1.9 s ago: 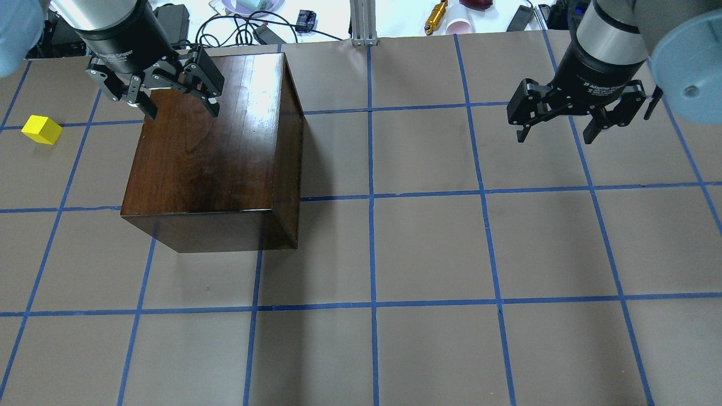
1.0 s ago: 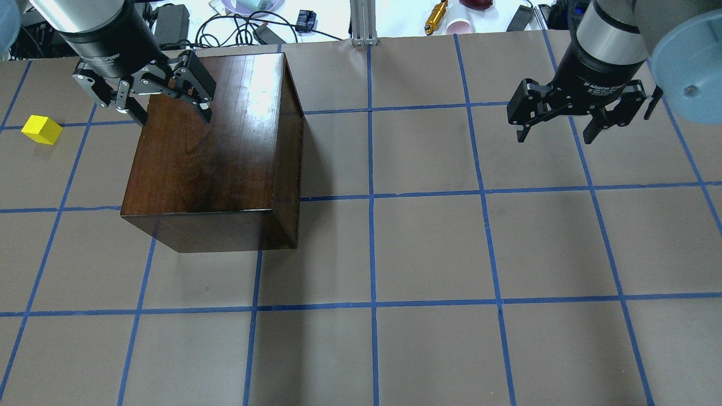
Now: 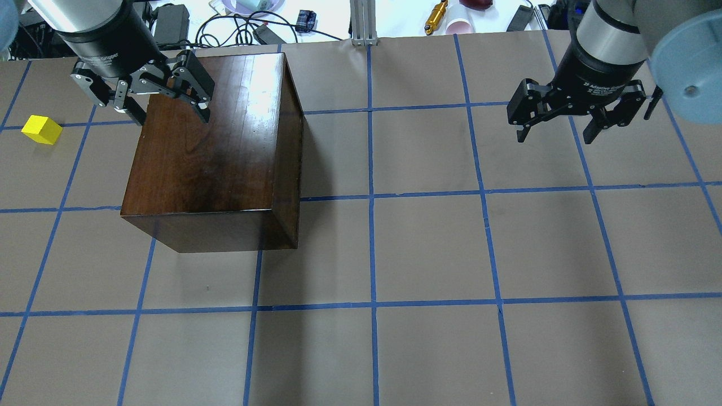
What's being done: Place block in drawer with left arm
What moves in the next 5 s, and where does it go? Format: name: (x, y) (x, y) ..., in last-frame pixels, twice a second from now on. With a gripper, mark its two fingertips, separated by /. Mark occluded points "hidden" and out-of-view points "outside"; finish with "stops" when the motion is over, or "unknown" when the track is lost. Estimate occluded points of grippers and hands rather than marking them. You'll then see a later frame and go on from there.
robot's left gripper: (145, 120)/(205, 117) (145, 120)/(205, 117) (129, 112)/(187, 106) (104, 106)/(156, 100) (74, 107)/(119, 104) (61, 114)/(101, 109) (77, 125)/(111, 116) (102, 144)/(131, 135) (120, 154)/(145, 144) (126, 160)/(151, 150) (130, 161)/(152, 152)

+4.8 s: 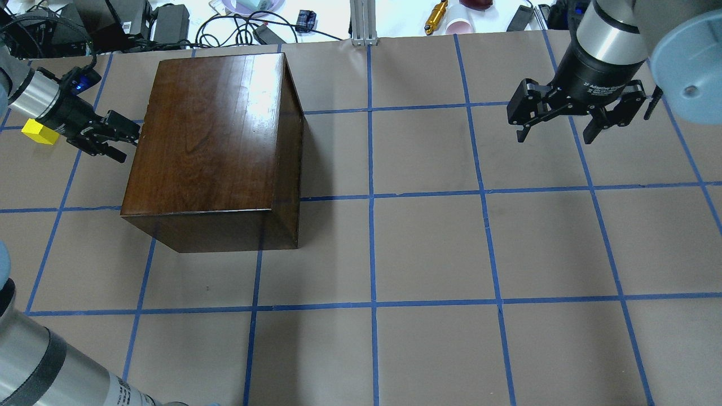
wooden drawer with metal handle: hidden (196, 149) (189, 150) (181, 151) (173, 151) (169, 151) (163, 152) (157, 152) (151, 153) (145, 153) (141, 153)
robot's left gripper: (128, 161)/(152, 151) (129, 158)/(149, 151) (120, 159)/(141, 152) (108, 162)/(129, 155) (104, 162)/(125, 155) (98, 163)/(121, 157) (90, 163)/(114, 157) (81, 166)/(105, 160) (73, 166)/(98, 161) (61, 165)/(88, 162) (50, 159)/(83, 155)

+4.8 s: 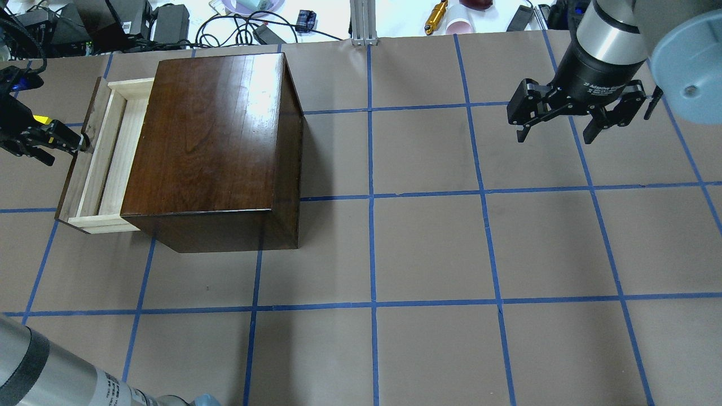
yellow block: (42, 130) (42, 130) (42, 130) (42, 130) (42, 130) (42, 130) (42, 130) (42, 130) (39, 129) (31, 124) (20, 122)
robot's left gripper: (56, 163)/(86, 160) (32, 146)/(69, 143) outside/(38, 122) outside/(33, 108) outside/(29, 114) (13, 113)/(41, 119) (27, 123)/(54, 129) (32, 128)/(59, 133) (36, 130)/(58, 134) (35, 127)/(51, 130) (17, 121)/(34, 125)

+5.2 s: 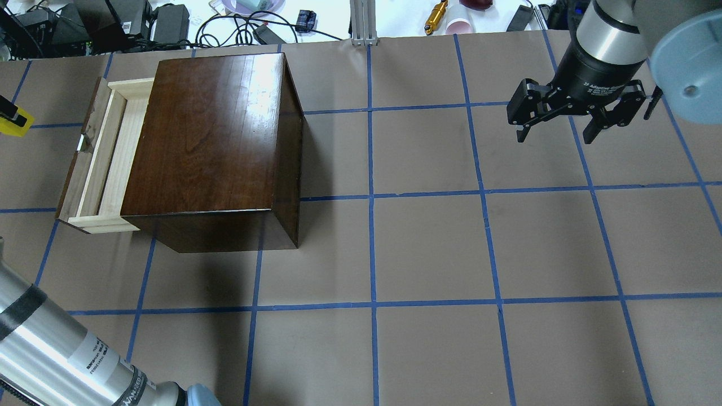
yellow block: (14, 122) (3, 121) (14, 123) (54, 120) (90, 119) (108, 135) (119, 147) stops
robot's left gripper: (7, 121)/(25, 124) outside/(11, 122) (6, 124)/(28, 121) (48, 122)/(71, 117) (87, 123)/(111, 117) (106, 139)/(129, 134) (119, 150)/(141, 146) (114, 148)/(140, 143) (97, 138)/(137, 132) (75, 127)/(118, 119) (44, 127)/(93, 119)

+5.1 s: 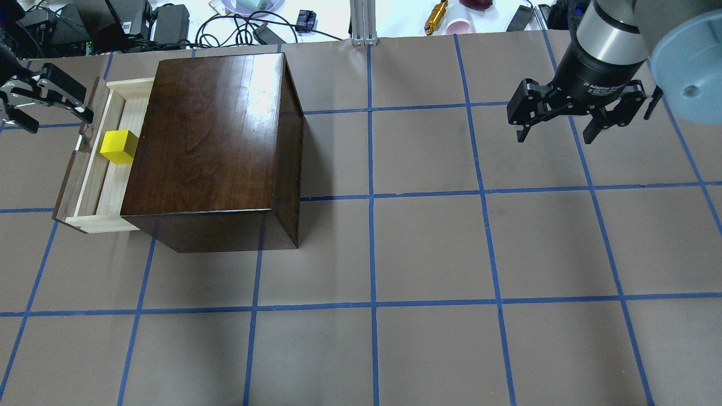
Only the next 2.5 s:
robot's left gripper: (37, 128)/(88, 119) (23, 134)/(78, 124) (58, 133)/(115, 124) (125, 128)/(183, 119) (158, 126)/(216, 118) (158, 119)/(216, 112)

